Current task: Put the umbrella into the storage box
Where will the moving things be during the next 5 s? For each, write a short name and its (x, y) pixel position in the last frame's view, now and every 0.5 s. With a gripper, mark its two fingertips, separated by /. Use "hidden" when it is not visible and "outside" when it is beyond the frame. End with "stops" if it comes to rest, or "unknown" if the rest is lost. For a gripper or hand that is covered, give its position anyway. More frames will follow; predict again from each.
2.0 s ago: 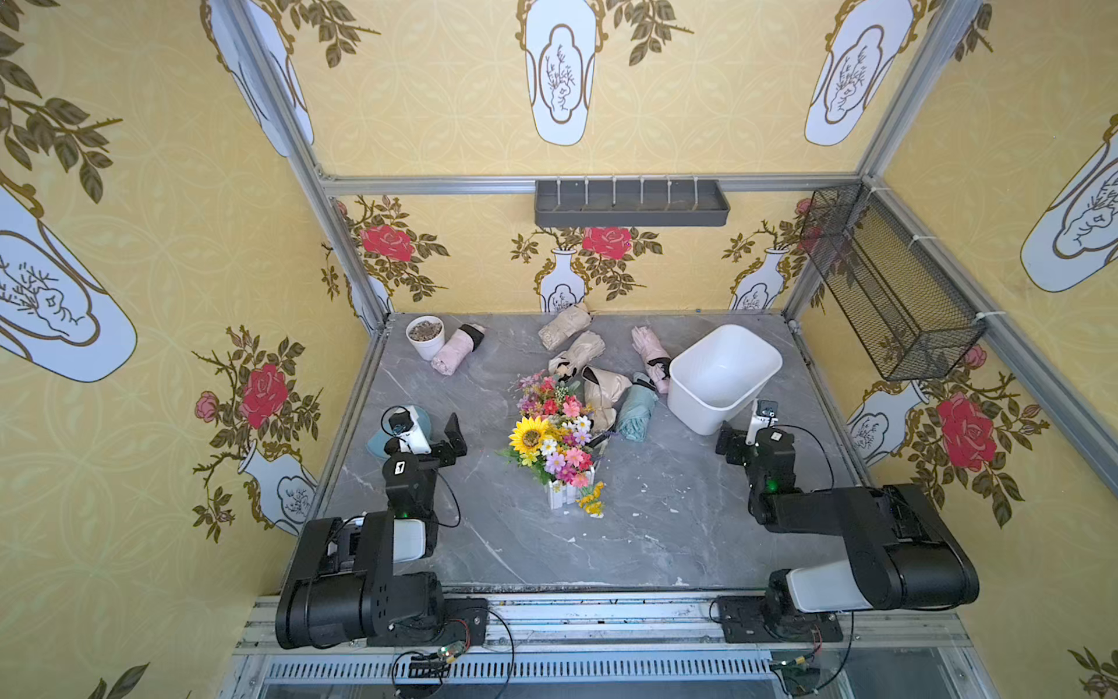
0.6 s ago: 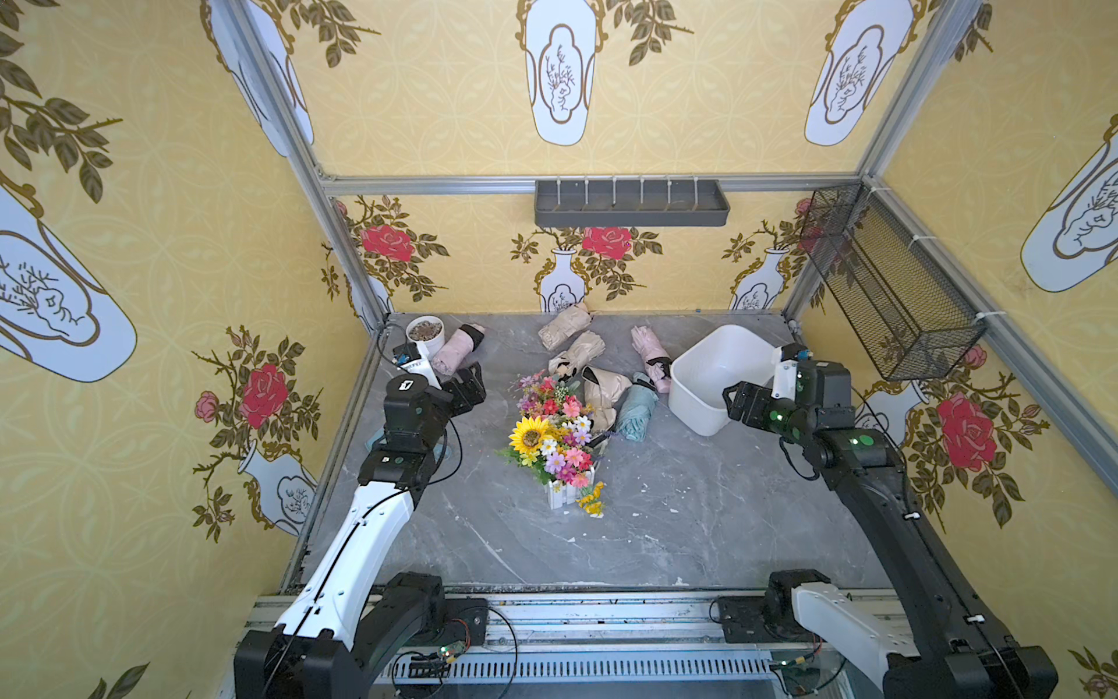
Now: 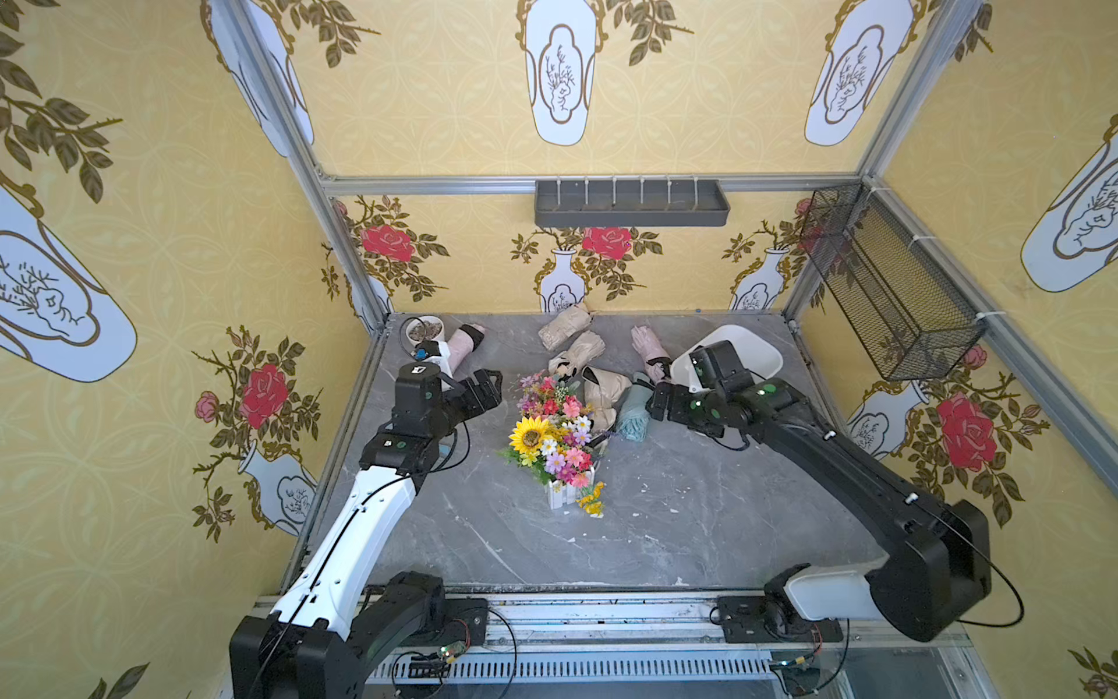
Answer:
teal folded umbrella: (638, 409) (638, 409) (638, 409) (638, 408) (652, 392) (724, 386) (763, 395) (767, 404) (768, 401) (770, 387) (768, 378)
robot's left gripper: (465, 389)/(500, 375) (473, 399)/(507, 386) (475, 399)/(509, 385) (473, 383)/(507, 370) (502, 360)/(535, 350) (577, 346)/(613, 344) (643, 339)/(668, 344) (658, 357)/(679, 363) (665, 363)/(682, 368) (675, 367)/(683, 369) (679, 376)/(683, 376)
robot's right gripper: (649, 406)/(689, 418) (629, 397)/(666, 411) (621, 406)/(653, 419) (628, 408)/(648, 415) (639, 389)/(653, 393) (717, 377)/(731, 385) (759, 395)/(772, 404) (759, 400)/(771, 410) (760, 396)/(772, 406) (762, 388)/(774, 397) (760, 373)/(772, 382)

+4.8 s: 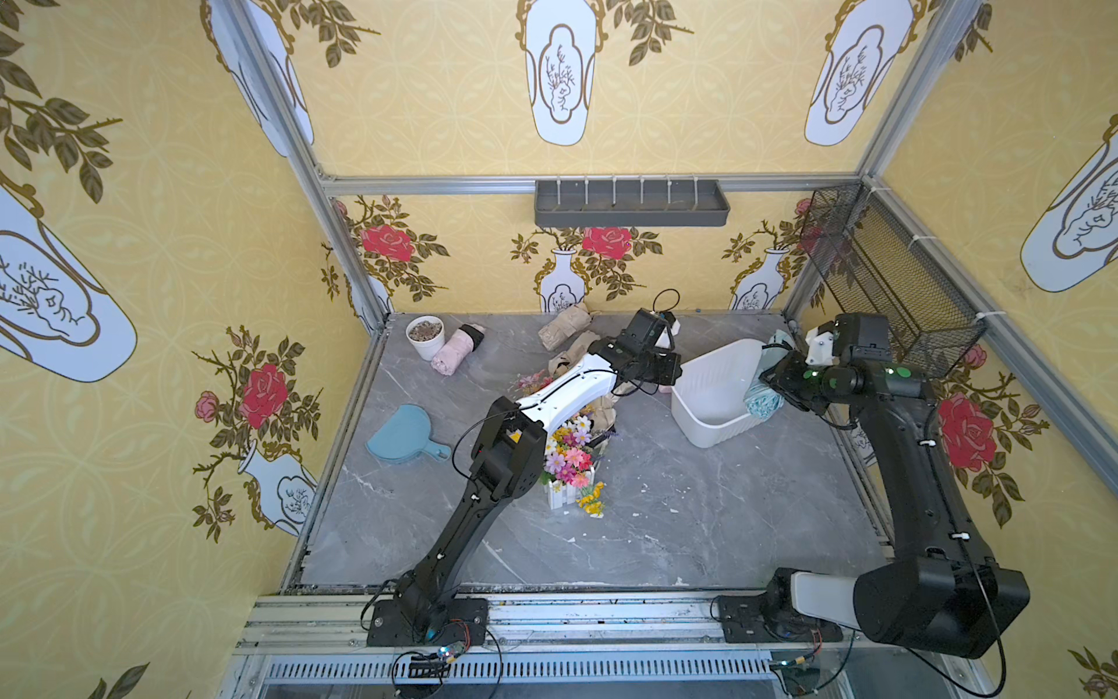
white storage box: (725, 391) (724, 412) (723, 430) stops
teal folded umbrella: (770, 376) (763, 382) (752, 397) (740, 421) (736, 437) (723, 437) (715, 437) stops
robot's left gripper: (678, 372)/(681, 372) (681, 386)/(685, 387) (664, 421)/(669, 420) (666, 442)/(687, 439) (648, 428)/(687, 424) (631, 404)/(670, 402) (623, 400)/(662, 398) (616, 403)/(655, 401) (548, 405)/(584, 397) (509, 424)/(544, 411) (502, 432)/(537, 419)
robot's right gripper: (762, 377)/(774, 386) (760, 375)/(772, 385) (744, 400)/(756, 408) (737, 420)/(750, 428) (731, 436)/(743, 445) (712, 427)/(725, 437) (703, 429)/(721, 442) (705, 408)/(732, 426) (692, 380)/(722, 389) (614, 386)/(651, 393) (594, 401)/(630, 411)

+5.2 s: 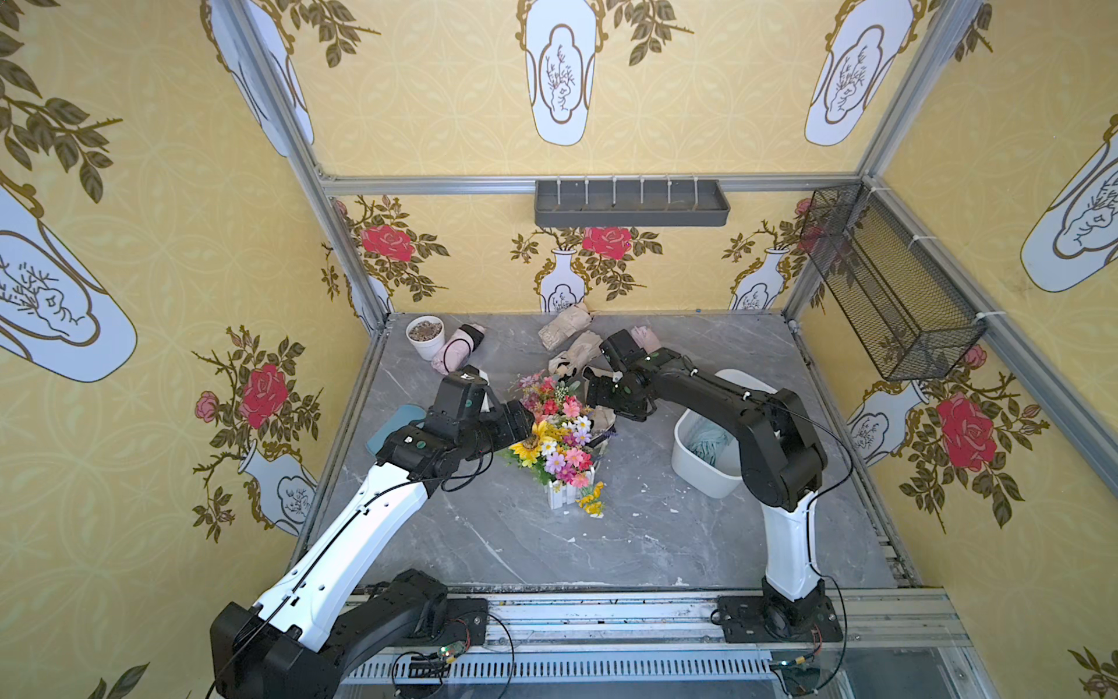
beige umbrella with black lining: (601, 402) (605, 398) (636, 379) (703, 374) (725, 402) (740, 426) (742, 438) stops
robot's left gripper: (499, 433)/(534, 418) (497, 429)/(532, 414) (500, 406)/(533, 390) (566, 397)/(600, 388) (624, 397)/(660, 392) (639, 401)/(676, 398) (637, 406)/(674, 403) (633, 410)/(669, 407) (630, 410)/(667, 407) (624, 409)/(661, 407) (588, 398)/(625, 392)
robot's right gripper: (588, 404)/(623, 413) (591, 413)/(609, 419) (623, 382)/(638, 387) (707, 383)/(723, 392) (732, 418)/(747, 429) (729, 424)/(749, 437) (732, 403)/(761, 418) (742, 413)/(743, 414) (744, 424)/(746, 424) (734, 398)/(755, 406) (679, 359)/(713, 365)

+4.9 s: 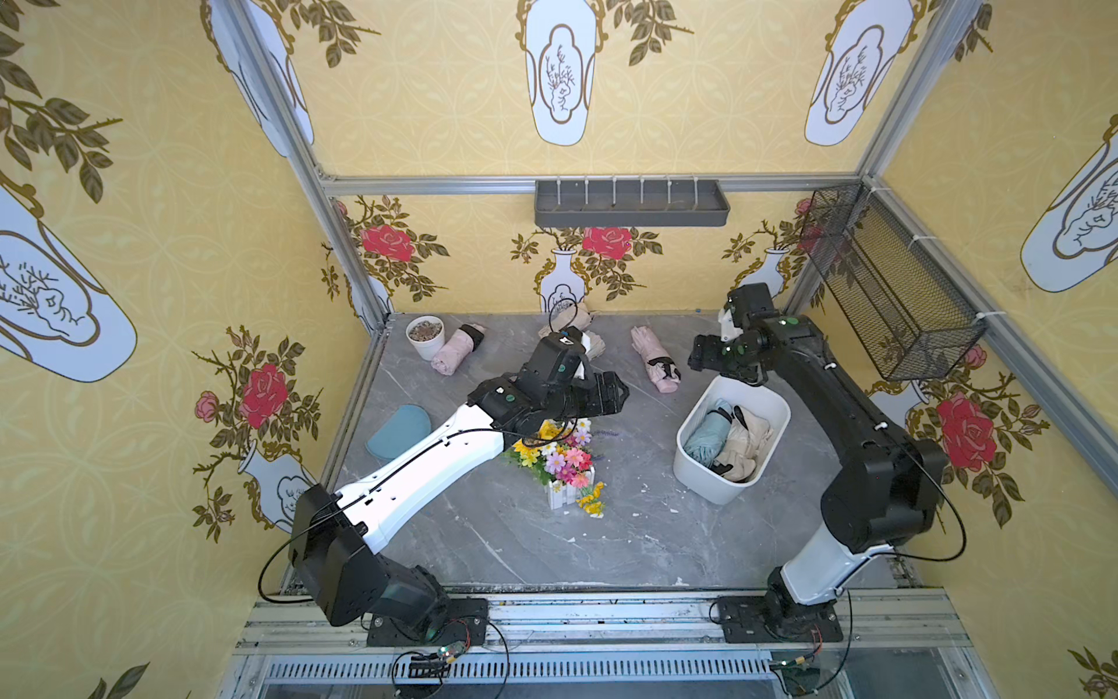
pink umbrella with black band: (653, 358) (653, 358) (653, 358) (650, 356) (654, 326) (704, 346) (732, 398) (725, 420) (711, 425) stops
robot's left gripper: (592, 399)/(629, 393) (577, 401)/(614, 396) (572, 413)/(608, 408) (572, 413)/(608, 408) (573, 404)/(608, 397) (587, 404)/(622, 398) (611, 407)/(645, 403) (616, 406)/(651, 402) (615, 401)/(650, 397) (614, 404)/(649, 400) (573, 382)/(607, 372)
robot's right gripper: (691, 362)/(727, 371) (652, 358)/(686, 356) (640, 358)/(674, 353) (644, 356)/(662, 354) (648, 324)/(661, 324) (697, 338)/(712, 343) (729, 391)/(743, 400) (725, 411)/(737, 423) (710, 412)/(721, 425) (712, 392)/(738, 418) (704, 398)/(739, 412)

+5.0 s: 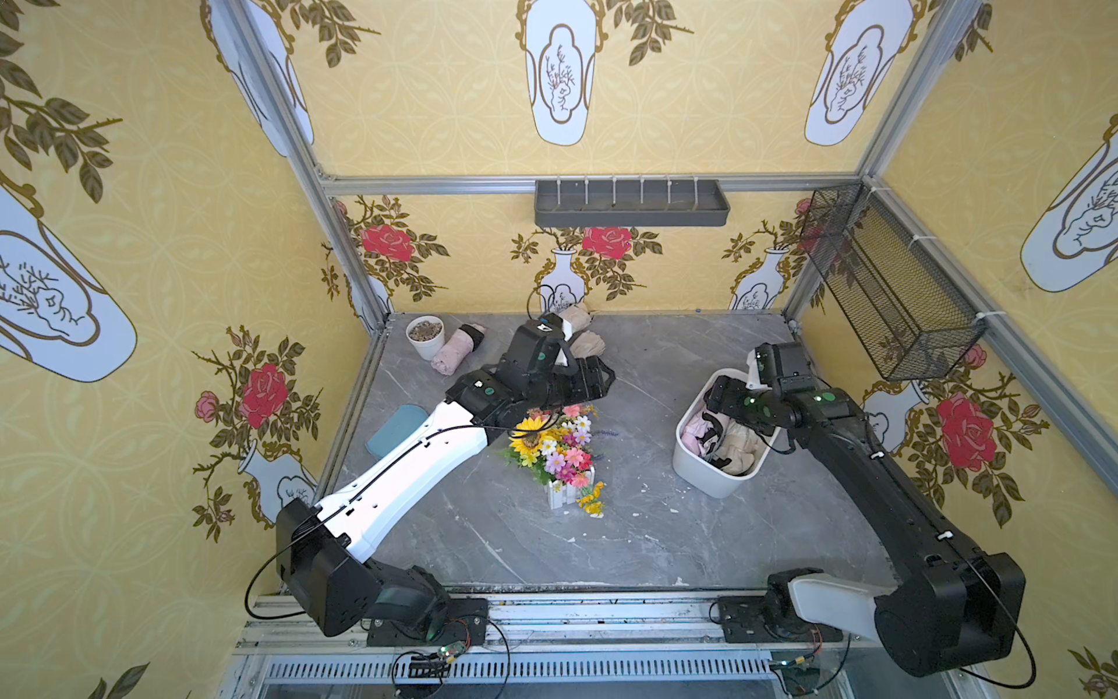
pink umbrella with black end: (458, 349) hidden hidden (458, 349) (458, 349) (458, 349) (459, 349) (460, 350) (465, 352) (475, 356) (494, 350)
robot's left gripper: (580, 385)/(614, 376) (482, 345)/(517, 332) (464, 325)/(497, 322) (439, 333)/(471, 335) (448, 328)/(477, 332) (447, 331)/(476, 335) (448, 340)/(478, 345) (444, 341)/(474, 348) (454, 345)/(472, 349) (475, 360)/(488, 361) (488, 339)/(502, 337)
robot's right gripper: (706, 397)/(741, 412) (670, 395)/(705, 400) (651, 401)/(686, 403) (644, 406)/(678, 408) (636, 404)/(668, 408) (636, 405)/(668, 409) (635, 404)/(667, 409) (632, 398)/(663, 403) (635, 395)/(664, 400) (646, 400)/(676, 407) (642, 404)/(671, 412)

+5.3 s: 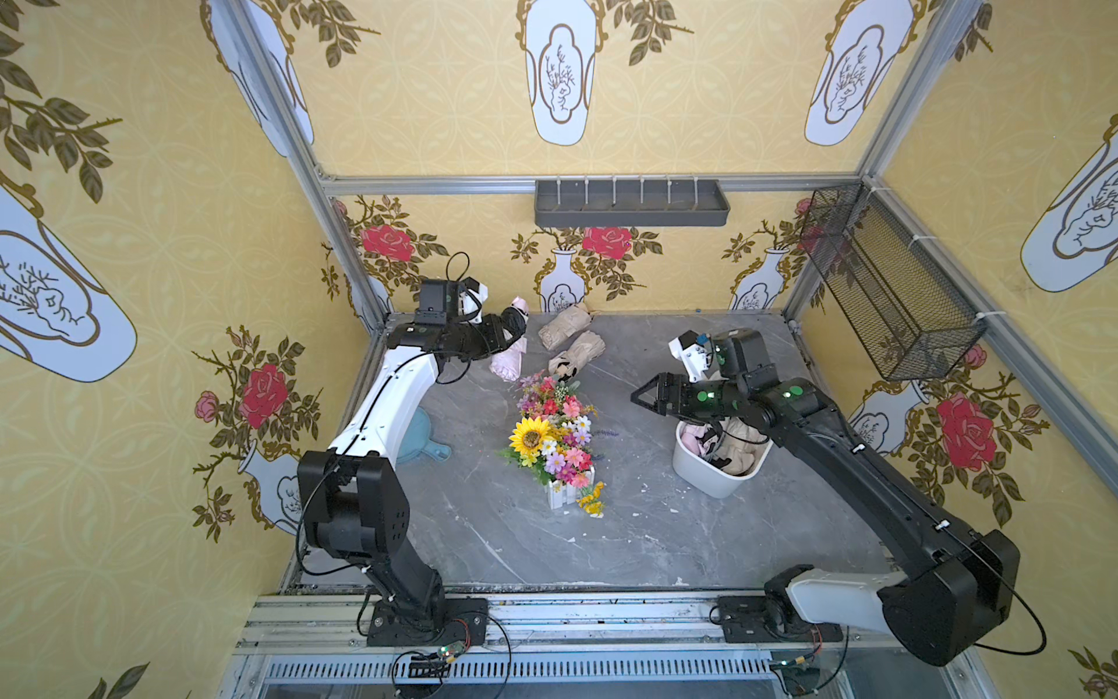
pink umbrella with black end: (512, 339) (539, 335) (563, 336) (580, 337) (590, 337) (660, 355) (724, 393) (744, 417) (746, 437) stops
robot's left gripper: (507, 339)/(518, 335) (543, 340)/(549, 333) (566, 337)/(571, 331) (583, 339)/(587, 333) (590, 340)/(595, 331) (568, 340)/(584, 331) (550, 356)/(571, 349) (540, 361)/(562, 355) (536, 359)/(558, 353) (520, 347)/(548, 341) (523, 321)/(556, 323)
robot's right gripper: (632, 398)/(657, 406) (587, 385)/(608, 389) (577, 371)/(596, 375) (576, 361)/(590, 369) (587, 362)/(594, 367) (649, 378)/(662, 384) (722, 416)/(741, 425) (732, 430)/(752, 439) (738, 426)/(764, 439) (725, 417)/(754, 430) (710, 409)/(741, 421)

